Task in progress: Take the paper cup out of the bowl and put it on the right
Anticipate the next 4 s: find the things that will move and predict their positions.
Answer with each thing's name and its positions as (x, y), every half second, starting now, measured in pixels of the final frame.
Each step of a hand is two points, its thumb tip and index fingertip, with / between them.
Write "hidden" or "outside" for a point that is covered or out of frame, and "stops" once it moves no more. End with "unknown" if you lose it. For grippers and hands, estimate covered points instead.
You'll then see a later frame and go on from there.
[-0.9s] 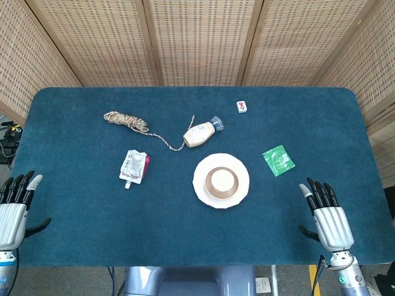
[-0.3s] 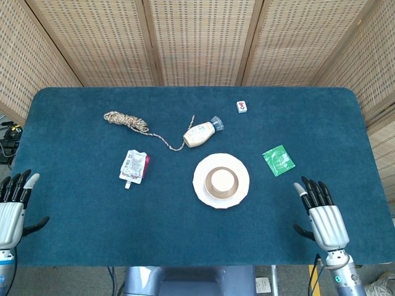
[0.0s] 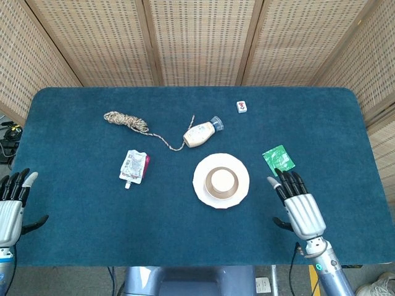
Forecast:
white paper cup: (222, 181) (222, 181) (222, 181) (222, 183) (226, 176) (248, 168) (279, 171) (291, 177) (293, 177)
right robot hand: (274, 218)/(268, 178) (240, 200)/(235, 169) (229, 193)/(223, 163) (226, 195)/(221, 167) (230, 187)/(226, 161) (250, 178)/(250, 152) (281, 181)/(284, 155) (292, 189)/(296, 158) (294, 192)/(297, 152)

